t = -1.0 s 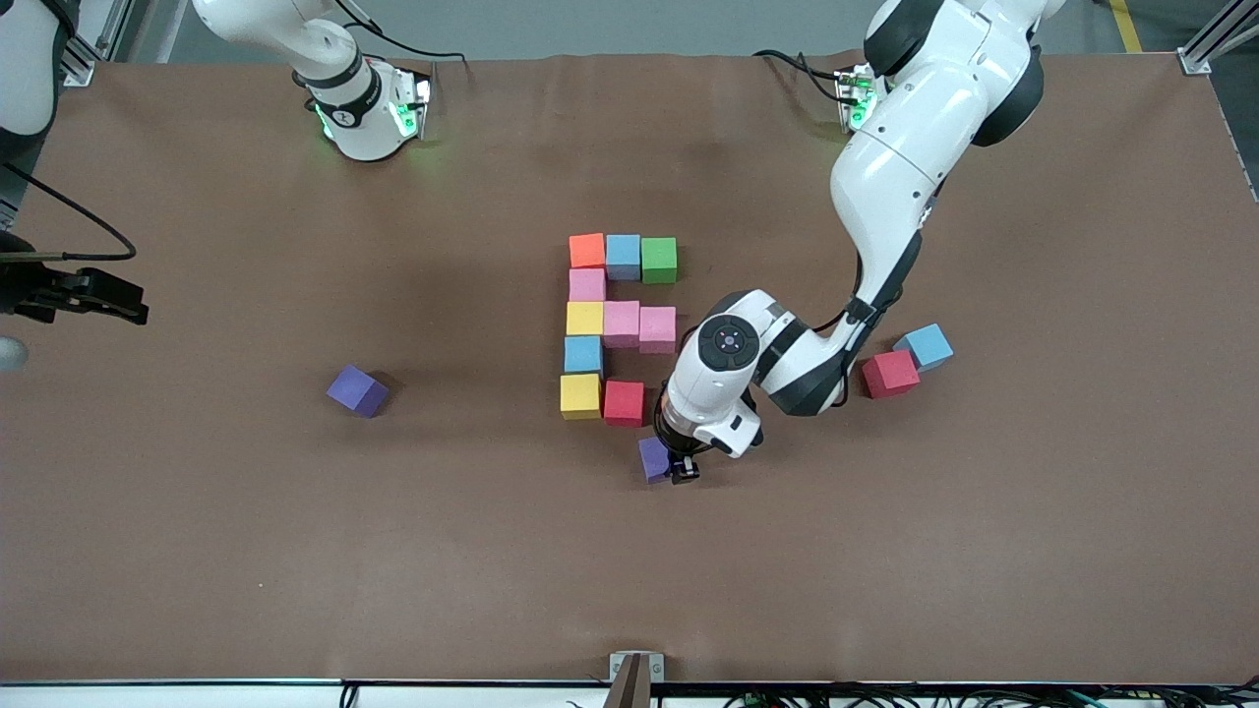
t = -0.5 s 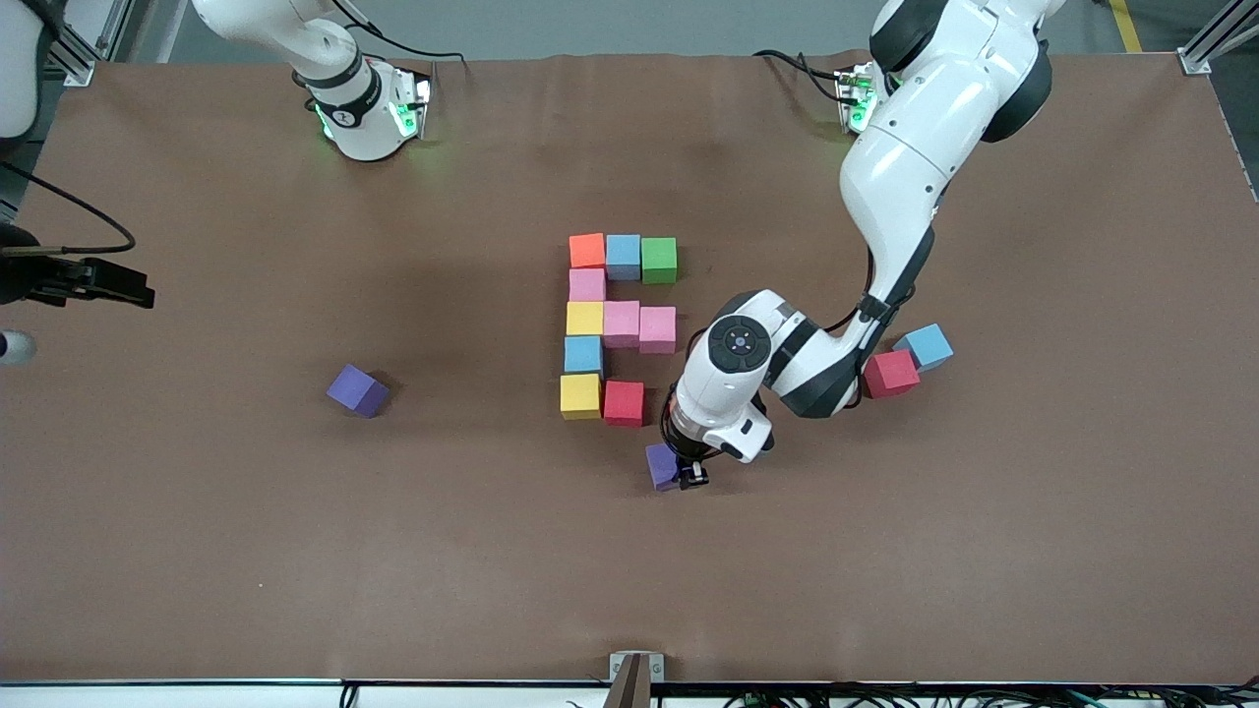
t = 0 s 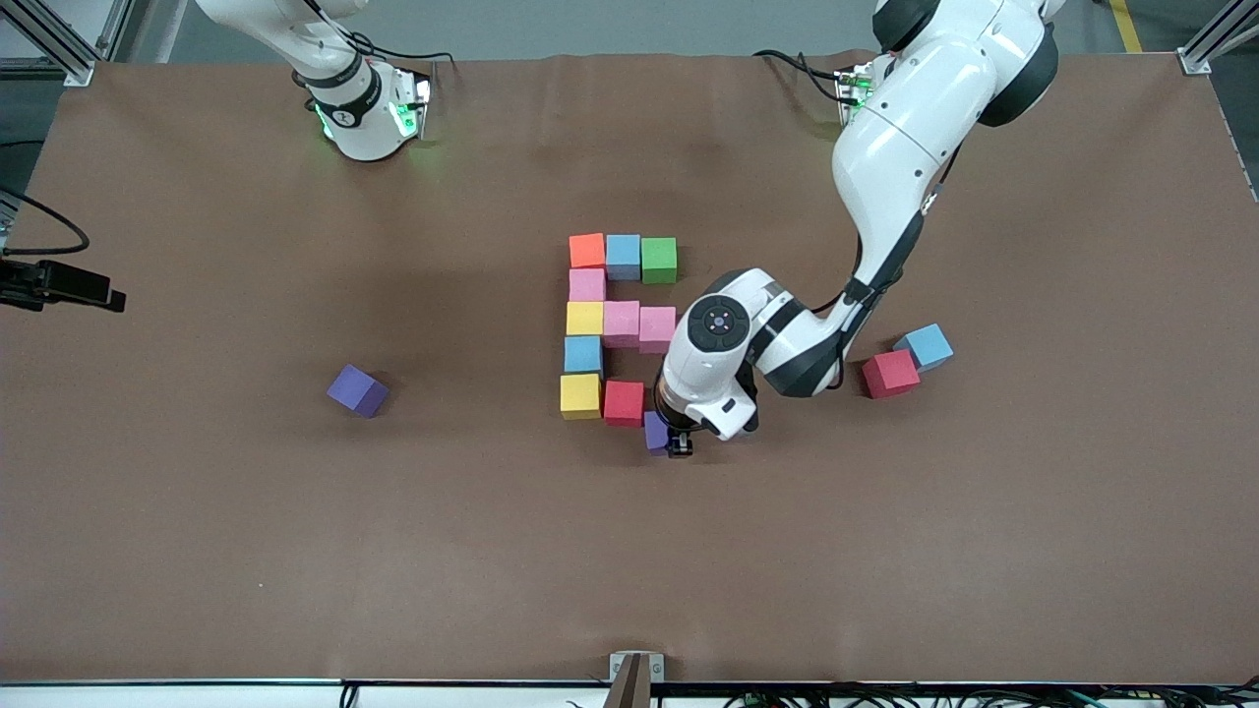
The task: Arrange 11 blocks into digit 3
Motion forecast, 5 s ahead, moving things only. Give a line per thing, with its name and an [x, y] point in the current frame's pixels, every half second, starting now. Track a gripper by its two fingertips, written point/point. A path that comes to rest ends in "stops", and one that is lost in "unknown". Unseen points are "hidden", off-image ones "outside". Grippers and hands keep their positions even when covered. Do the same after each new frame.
purple block: [661, 431] [661, 419] [658, 414] [656, 408] stops
robot's left gripper: [672, 448]/[670, 418] [671, 436]/[670, 406] [664, 418]/[664, 388] [666, 415]/[667, 386] [659, 418]/[660, 390] [658, 419]/[659, 390] [660, 432]/[661, 382] [677, 412]/[682, 358] [766, 398]/[809, 356] [864, 383]/[928, 369] [991, 352]/[1065, 344]
robot's right gripper: [46, 303]/[122, 304] [46, 287]/[128, 284] [55, 248]/[135, 243] [39, 210]/[123, 204] stops

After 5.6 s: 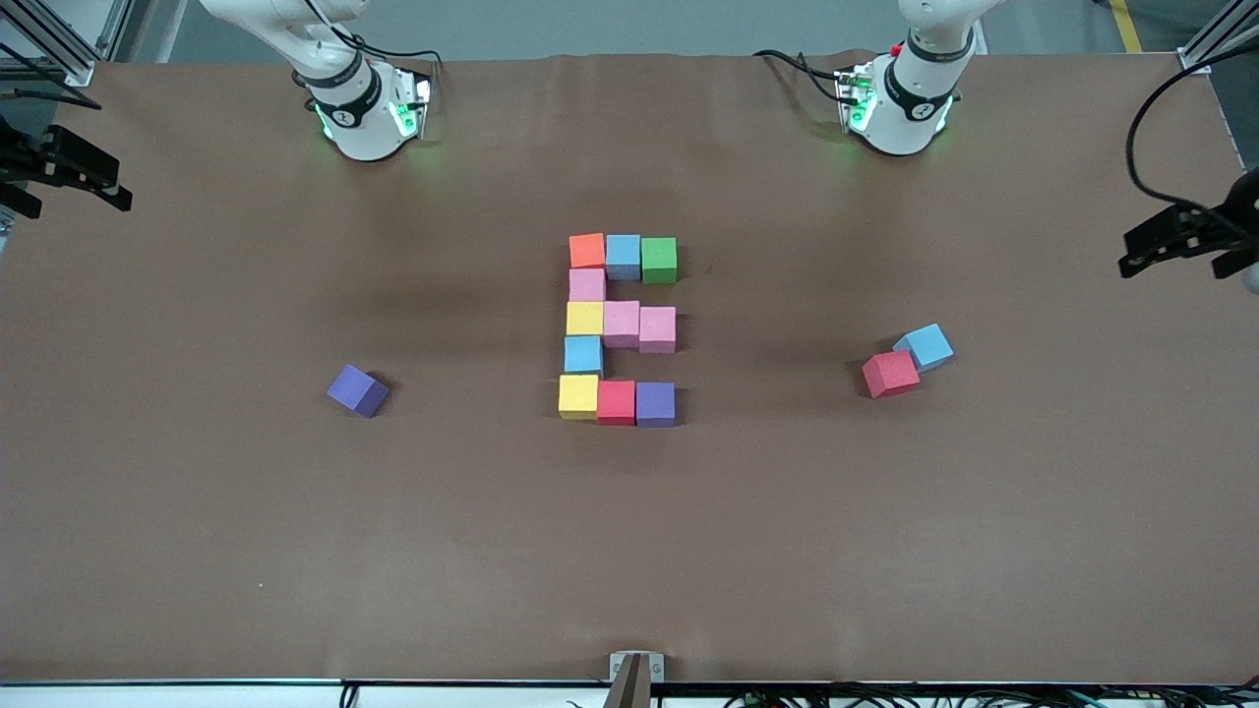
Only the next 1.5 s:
robot's left gripper: [1122, 272]/[1209, 272] [1144, 235]/[1235, 234] stops

